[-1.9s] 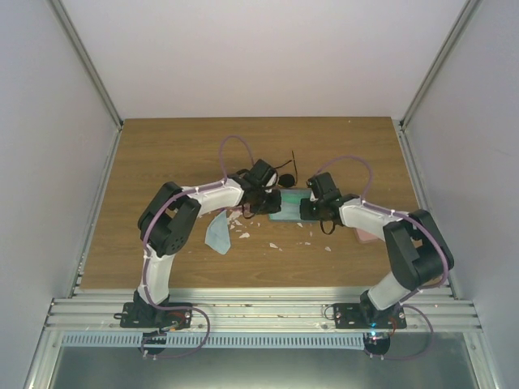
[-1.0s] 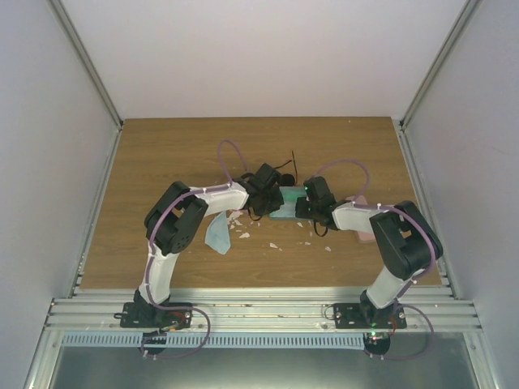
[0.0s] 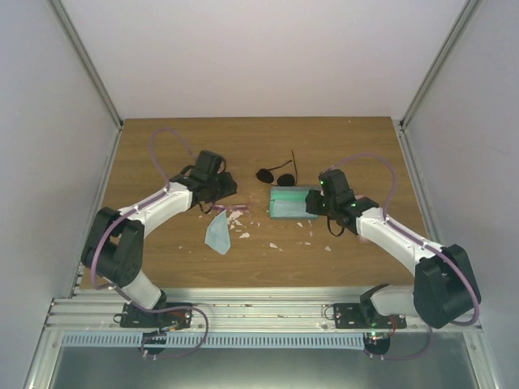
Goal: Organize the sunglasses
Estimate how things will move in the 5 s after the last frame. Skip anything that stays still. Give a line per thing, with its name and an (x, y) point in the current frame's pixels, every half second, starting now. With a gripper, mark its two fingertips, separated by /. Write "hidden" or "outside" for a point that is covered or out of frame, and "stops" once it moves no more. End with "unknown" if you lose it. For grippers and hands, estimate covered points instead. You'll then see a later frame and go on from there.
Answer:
black sunglasses: (277, 173) (277, 173) (276, 174) (279, 177) (286, 175) (288, 165) (289, 150) (283, 145) (276, 156) (275, 164) (274, 164)
robot's left gripper: (225, 190)/(237, 186) (211, 198)/(222, 193) (212, 197)/(224, 193) (214, 198)/(225, 194) (214, 195)/(225, 191) (215, 193)/(227, 189) (216, 170)/(227, 165) (234, 162)/(239, 156) (257, 165)/(256, 160) (268, 169)/(266, 165) (271, 171)/(269, 167)
robot's right gripper: (307, 199)/(321, 201) (297, 167)/(315, 169) (291, 174)/(306, 173) (297, 172)/(301, 172) (302, 164)/(302, 164) (305, 140)/(305, 140) (307, 121)/(307, 121) (294, 100)/(294, 100) (281, 107)/(281, 107) (274, 114)/(274, 114) (273, 114)/(273, 114)

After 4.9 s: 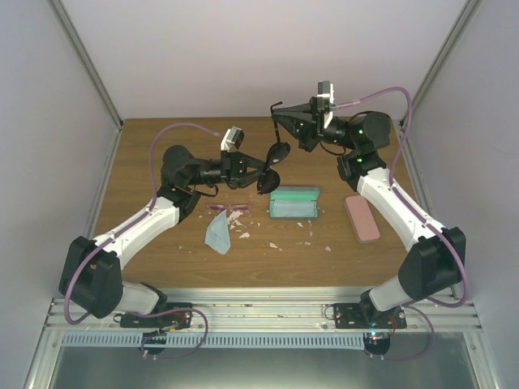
black sunglasses: (273, 164) (278, 163) (279, 162) (271, 158) (278, 175) (282, 191) (282, 194) (286, 194) (292, 194) (288, 194) (288, 193)
robot's left gripper: (270, 171)/(269, 167) (272, 171)/(272, 171) (272, 168)/(272, 168) (262, 159)/(263, 159) (276, 170)/(276, 170) (278, 194)/(278, 194) (278, 196)/(278, 196) (282, 195)/(282, 195) (289, 196)/(289, 196) stops
robot's right gripper: (273, 114)/(273, 114) (271, 116)/(271, 116) (272, 130)/(273, 114) (285, 155)/(299, 123) (298, 161)/(316, 159) (308, 225)/(314, 227) (310, 223)/(315, 224) (303, 202)/(309, 204) (308, 205)/(315, 207) (300, 206)/(304, 207) (291, 200)/(294, 201)

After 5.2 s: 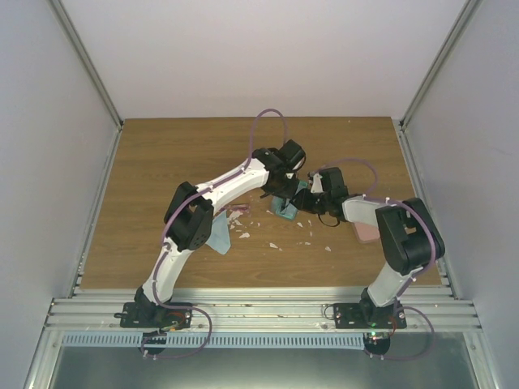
robot's left gripper: (286, 194)/(288, 195) (287, 198)/(292, 200) (294, 194)/(299, 195) (269, 185)/(277, 185) (271, 188)/(280, 188) (271, 194)/(281, 194) stops
robot's right gripper: (290, 201)/(294, 202) (294, 202)/(296, 203) (303, 205)/(305, 206) (302, 195)/(307, 196) (299, 196)/(301, 197) (294, 199)/(294, 199) (293, 200)/(293, 200) (291, 201)/(294, 203) (296, 199)/(298, 201) stops

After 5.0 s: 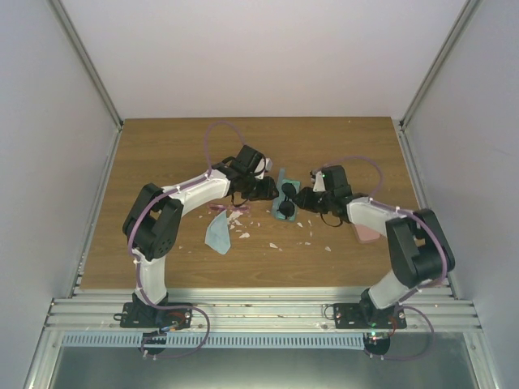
robot's right gripper: (293, 199)/(297, 200) (288, 219)/(290, 219) (288, 221)/(291, 221) (288, 219)/(292, 219) (291, 216)/(294, 217) (290, 215)/(292, 216) (289, 215)/(291, 215) (299, 207)/(302, 208) (305, 206)/(308, 207) (298, 201)/(300, 202) (296, 200)/(299, 201)

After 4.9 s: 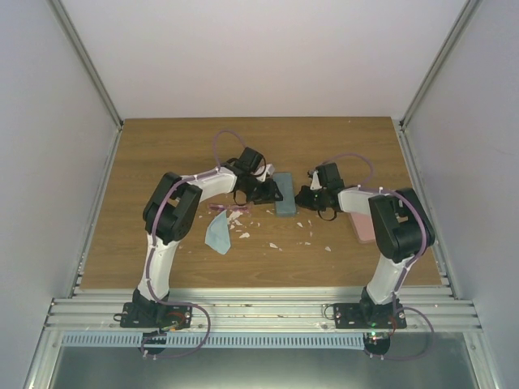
grey glasses case with green lining: (284, 194) (284, 194) (283, 194) (282, 194) (312, 171) (316, 166) stops
pink glasses case: (362, 219) (362, 219) (362, 219) hidden (362, 219) (362, 219) (362, 219) (362, 219) (360, 219) (352, 217) (308, 196)
robot's left gripper: (274, 202)/(283, 200) (263, 187)/(277, 186) (227, 178)/(249, 173) (224, 179)/(246, 173) (224, 179)/(246, 174) (226, 182)/(247, 176) (229, 184)/(250, 180) (237, 179)/(256, 178) (238, 181)/(257, 179) (238, 181)/(257, 180) (240, 183)/(261, 182)
robot's right gripper: (295, 200)/(298, 201) (288, 190)/(310, 192) (274, 206)/(301, 204) (275, 206)/(294, 204) (303, 182)/(322, 181) (306, 175)/(328, 174) (330, 174)/(358, 181) (357, 207)/(383, 222) (341, 220)/(368, 232) (343, 224)/(363, 232) (302, 210)/(319, 211)

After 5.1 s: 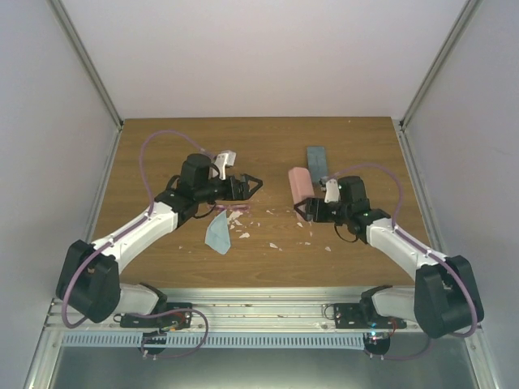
pink glasses case: (302, 194) (281, 176) (277, 172) (275, 170) (276, 172) (277, 170) (284, 160) (277, 169) (277, 171) (275, 174) (274, 178)
robot's left gripper: (242, 183)/(262, 183) (261, 179)/(269, 180) (272, 179)/(276, 178) (276, 177)/(278, 178) (276, 176)/(278, 179) (273, 179)/(276, 181) (254, 178)/(262, 177) (262, 165)/(273, 168) (261, 170)/(272, 168) (254, 173)/(267, 173) (251, 177)/(262, 176)
robot's right gripper: (296, 207)/(311, 207) (279, 191)/(282, 188) (276, 190)/(276, 185) (278, 188)/(277, 185) (284, 187)/(281, 183) (284, 186)/(283, 184) (295, 175)/(295, 172) (282, 183)/(289, 180) (283, 185)/(290, 182) (284, 185)/(290, 183) (281, 186)/(288, 187)

